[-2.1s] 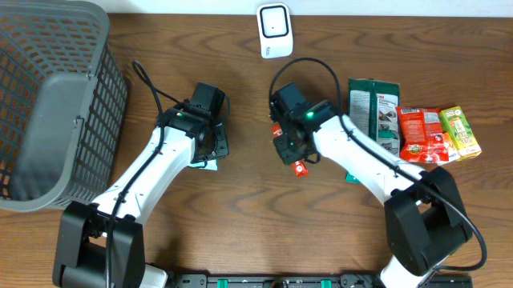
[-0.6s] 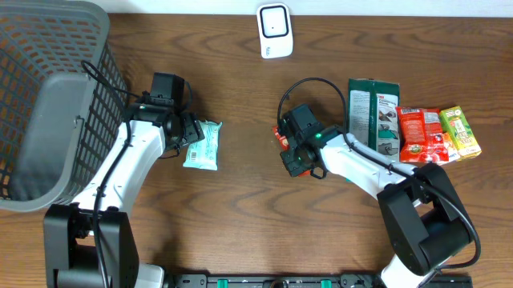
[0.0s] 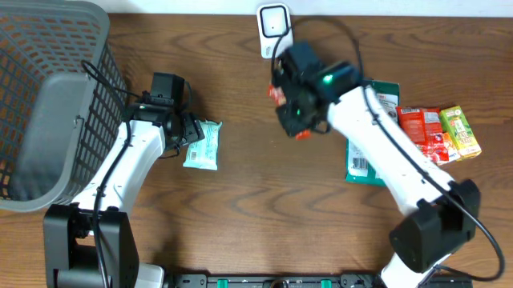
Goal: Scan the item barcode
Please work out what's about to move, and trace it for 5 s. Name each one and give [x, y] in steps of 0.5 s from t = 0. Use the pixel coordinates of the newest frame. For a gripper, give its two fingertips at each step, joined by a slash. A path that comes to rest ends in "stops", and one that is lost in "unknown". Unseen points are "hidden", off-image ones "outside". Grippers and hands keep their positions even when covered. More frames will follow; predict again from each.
red stick sachet: [289, 111] [308, 44] [287, 25] [279, 29] [283, 35] [313, 39] [361, 64] [386, 106] [391, 123] [387, 131] [383, 137]
robot's right gripper: [293, 123]/[293, 123] [316, 55]/[316, 55] [286, 26]/[286, 26] [280, 43]/[280, 43] [283, 41]/[283, 41] [311, 50]/[311, 50] [360, 81]/[360, 81] [390, 125]/[390, 125] [379, 136]/[403, 138] [383, 135]/[411, 137] [353, 112]/[384, 122]

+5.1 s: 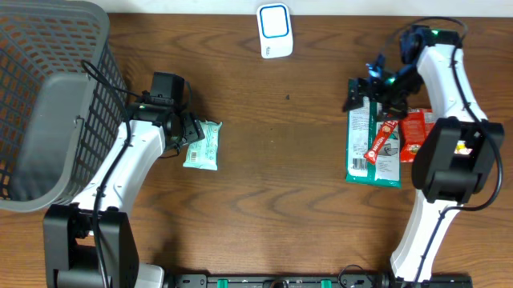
mint green wipes pack: [203, 146] [203, 146] [212, 149] [227, 153] [243, 158] [243, 158] [245, 158] [249, 158] stops
robot's left gripper: [162, 143]/[192, 132] [164, 135]/[193, 124] [176, 133]/[179, 132] [192, 141]/[195, 140] [226, 150]/[229, 150] [220, 160]/[223, 159] [228, 166]/[231, 165] [223, 162]/[228, 161] [228, 159]/[232, 158] [233, 161]/[238, 161] [233, 162]/[237, 162]
robot's right gripper: [343, 109]/[371, 119] [291, 122]/[318, 123] [287, 123]/[315, 123] [288, 124]/[318, 123] [289, 130]/[309, 130] [279, 124]/[302, 121] [260, 151]/[279, 150] [256, 151]/[269, 151] [253, 155]/[266, 155] [254, 157]/[266, 157] [244, 160]/[254, 159]

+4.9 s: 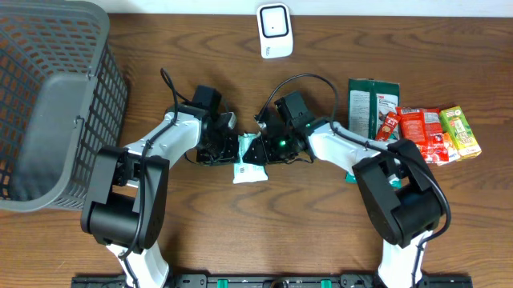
mint green wipes pack: [250, 158] [249, 158] [248, 158] [248, 158] [261, 129] [269, 108] [265, 34] hidden hidden hidden [259, 10]
robot's left gripper: [233, 162]/[238, 162] [233, 162]/[237, 162] [231, 161]/[235, 161] [226, 157]/[237, 156] [202, 132]/[223, 131] [139, 127]/[165, 118] [121, 131]/[155, 117] stops
robot's right gripper: [243, 160]/[255, 159] [246, 160]/[253, 159] [242, 160]/[248, 158] [245, 159]/[246, 159] [266, 136]/[267, 135] [279, 112]/[280, 112] [285, 40]/[286, 39] outside outside [266, 0]/outside [267, 10]/[267, 10]

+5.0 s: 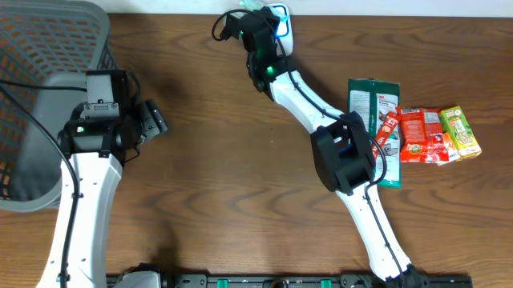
mint green wipes pack: [259, 10] [260, 12] [262, 14] [267, 14] [275, 11] [319, 51] [371, 102] [374, 109] [377, 117] [380, 125] [380, 125]
robot's right gripper: [267, 10]/[267, 10] outside [267, 14]/[267, 14] [264, 20]/[264, 19] [271, 11]/[271, 11] [328, 19]/[329, 19] [369, 97]/[370, 97] [360, 122]/[395, 121] [365, 116]/[403, 114] stops

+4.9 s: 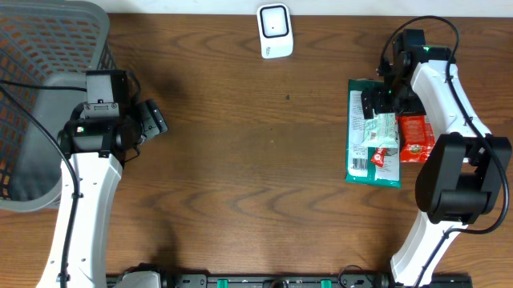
robot's right gripper: [366, 116]/[404, 114] [366, 116]/[404, 114] [369, 111]/[407, 109] [402, 79]/[453, 78] [421, 97]/[485, 93] [447, 168]/outside [421, 204]/[484, 201] [402, 173]/[461, 168] [390, 160]/[449, 151] [368, 159]/[418, 150] [356, 168]/[399, 160]

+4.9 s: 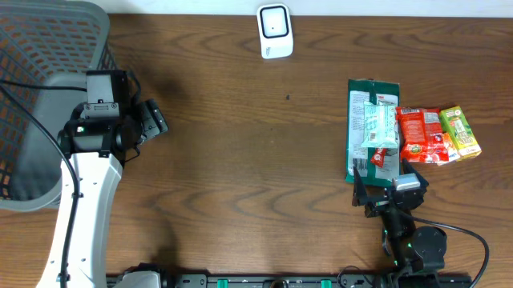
robot's left gripper: [121, 132]/[155, 117] [121, 132]/[155, 117] [121, 132]/[155, 117] [116, 129]/[151, 114] [82, 144]/[124, 126] [78, 200]/[121, 185] [81, 179]/[122, 170] [88, 154]/[126, 150] [117, 158]/[149, 150] [128, 168]/[161, 160] [130, 166]/[166, 161]

